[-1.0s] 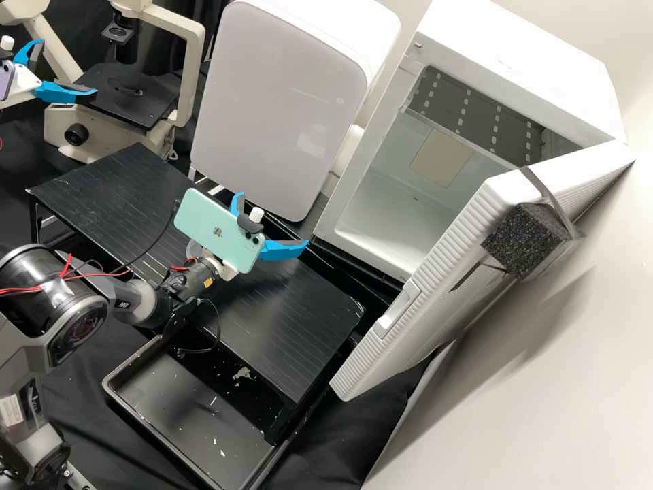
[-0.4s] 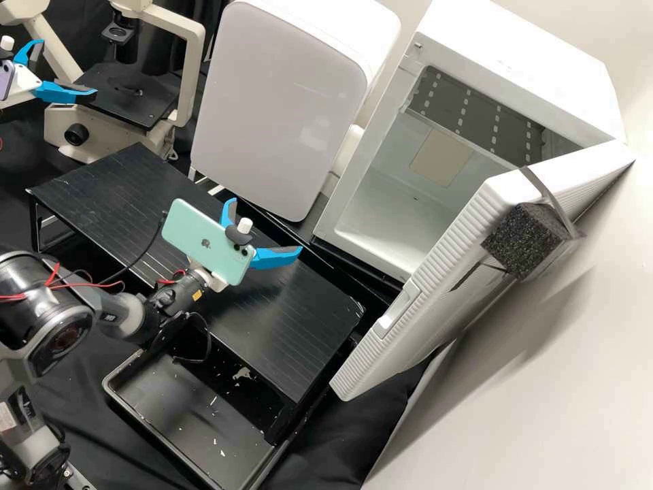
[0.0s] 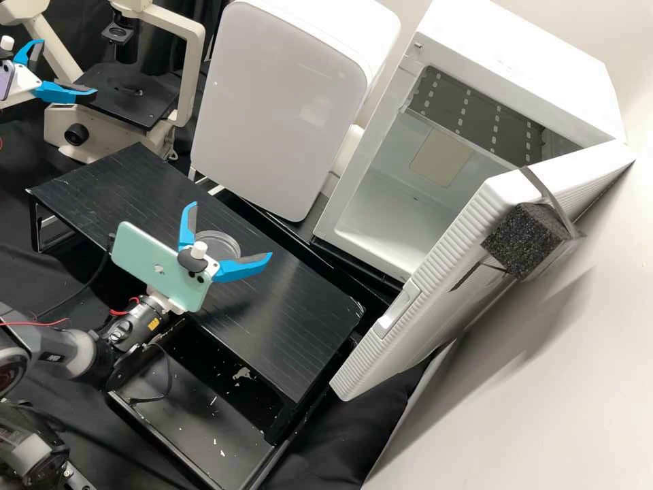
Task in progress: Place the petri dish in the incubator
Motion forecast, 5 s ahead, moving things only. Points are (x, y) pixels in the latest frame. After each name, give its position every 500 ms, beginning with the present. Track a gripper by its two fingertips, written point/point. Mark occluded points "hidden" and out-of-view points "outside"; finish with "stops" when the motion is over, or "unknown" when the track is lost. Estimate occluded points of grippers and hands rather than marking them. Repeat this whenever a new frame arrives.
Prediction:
clear petri dish with yellow tape: (213, 253) (213, 253) (213, 253) (214, 253) (218, 254) (248, 260) (285, 267) (360, 255) (395, 236) stops
robot's right gripper: (269, 258)/(196, 207) (251, 274)/(179, 227) (245, 266)/(192, 233) (247, 267)/(194, 234) (248, 268)/(195, 235) (249, 270)/(196, 236) (313, 285)/(267, 242) (389, 273)/(346, 226) (423, 254)/(381, 211) (429, 254)/(389, 213) (433, 263)/(379, 207)

